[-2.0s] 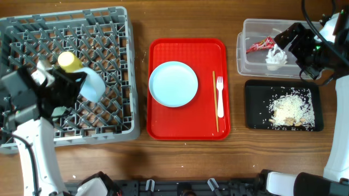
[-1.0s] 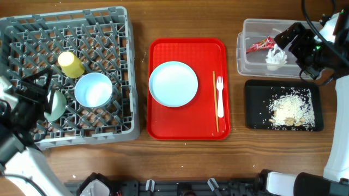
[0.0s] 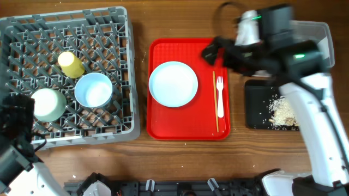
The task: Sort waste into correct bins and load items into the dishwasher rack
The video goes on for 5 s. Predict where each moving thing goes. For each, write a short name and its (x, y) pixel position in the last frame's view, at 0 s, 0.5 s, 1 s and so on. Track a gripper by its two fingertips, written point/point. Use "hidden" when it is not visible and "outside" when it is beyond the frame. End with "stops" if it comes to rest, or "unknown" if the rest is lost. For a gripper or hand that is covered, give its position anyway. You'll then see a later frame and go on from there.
light blue bowl: (94, 90) (94, 90) (94, 90) (94, 90) (94, 90) (94, 90) (94, 90) (96, 90) (84, 93) (63, 95) (45, 90)
robot's left gripper: (18, 129)/(22, 98) (14, 147)/(12, 112) (26, 156)/(20, 121) (31, 169)/(20, 134) (41, 178)/(32, 143) (48, 183)/(39, 148) (50, 185)/(41, 150) stops
robot's right gripper: (199, 55)/(224, 62) (129, 80)/(154, 74) (99, 106)/(114, 100) (95, 101)/(116, 80) (83, 86)/(108, 66) (76, 111)/(90, 86) (81, 121)/(86, 100) (88, 120)/(91, 107) (85, 110)/(85, 110) (43, 110)/(44, 109) (36, 97)/(36, 97)

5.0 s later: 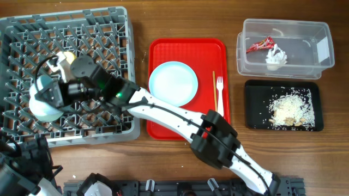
light blue bowl: (45, 90) (56, 93) (64, 105) (71, 85) (91, 98) (92, 100) stops
light blue plate: (173, 84) (173, 84) (173, 84) (173, 84) (173, 84) (173, 84) (173, 84) (173, 84) (173, 85) (158, 47) (108, 61)
robot's left gripper: (50, 185)/(41, 150) (50, 185)/(41, 150) (50, 185)/(41, 150) (50, 185)/(41, 150) (49, 185)/(41, 149) (49, 185)/(40, 149) (62, 170)/(54, 135) (61, 170)/(54, 136) stops
robot's right gripper: (36, 97)/(36, 97) (47, 85)/(47, 85) (52, 94)/(53, 94) (71, 70)/(75, 73) (95, 72)/(99, 73) (92, 66)/(104, 65) (189, 39)/(217, 48) (198, 79)/(205, 79) (195, 90)/(195, 90) (183, 55)/(183, 55) (123, 69)/(124, 69)

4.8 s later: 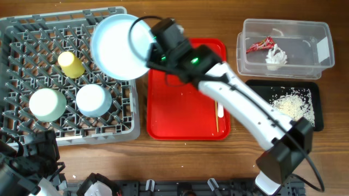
light blue plate: (123, 47) (86, 81) (80, 87) (80, 87) (80, 87) (80, 87) (81, 86) (82, 85) (84, 83) (77, 76) (77, 54)
robot's left gripper: (60, 172)/(53, 137) (59, 172)/(53, 137) (62, 157)/(64, 125) (53, 97)/(73, 71) (11, 102)/(25, 73) (50, 109)/(58, 91) (59, 101)/(65, 89) (63, 101)/(70, 92) (62, 95)/(65, 90) (60, 93)/(60, 93) (51, 60)/(51, 60)
robot's right gripper: (151, 57)/(151, 57) (110, 86)/(116, 87) (133, 57)/(159, 62) (233, 28)/(256, 47) (247, 29)/(271, 48) stops

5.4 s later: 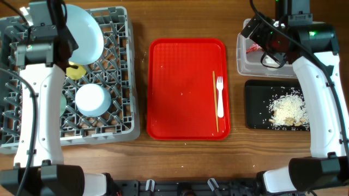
light blue plate: (78, 34) (88, 42) (92, 45) (96, 47) stops
robot's left gripper: (51, 43)/(51, 43) (69, 40)/(69, 40) (63, 37)/(63, 37) (64, 39)/(74, 38) (52, 36)/(78, 26) (31, 113)/(64, 88) (53, 127)/(85, 104) (57, 129)/(89, 107) (58, 134)/(89, 112) stops
robot's right gripper: (248, 29)/(272, 48) (248, 29)/(272, 48) (248, 29)/(272, 48) (248, 29)/(272, 48) (248, 29)/(272, 48) (248, 29)/(272, 48) (248, 29)/(272, 48) (248, 29)/(272, 48) (248, 29)/(272, 48) (249, 15)/(262, 43) (207, 77)/(230, 79)

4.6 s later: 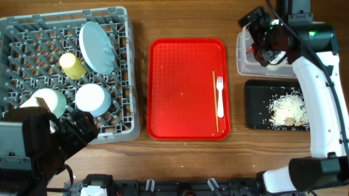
wooden chopstick: (215, 101) (215, 101) (215, 101) (215, 101) (211, 104) (174, 78) (152, 78) (136, 87) (129, 91) stops
robot's right gripper: (239, 23)/(254, 49) (210, 79)/(228, 80) (212, 94)/(221, 94) (208, 96)/(217, 96) (211, 97)/(212, 97) (175, 71)/(176, 71) (123, 72)/(123, 72) (117, 78)/(128, 78) (196, 66)/(219, 69) (213, 90)/(227, 91) (217, 91)/(226, 91)

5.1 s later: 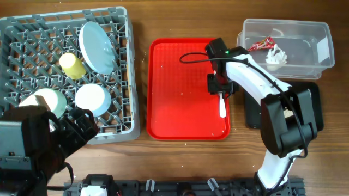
white plastic fork: (221, 96) (202, 89) (183, 81) (150, 77) (121, 97) (124, 106) (125, 110) stops
robot's right gripper: (216, 92)/(225, 91) (216, 96)/(223, 95) (210, 97)/(211, 97) (148, 75)/(149, 76) (116, 94)/(126, 95) (168, 66)/(194, 70) (224, 90)/(256, 98) (217, 89)/(249, 96) (220, 92)/(247, 98) (248, 97)/(270, 103) (255, 97)/(276, 101)

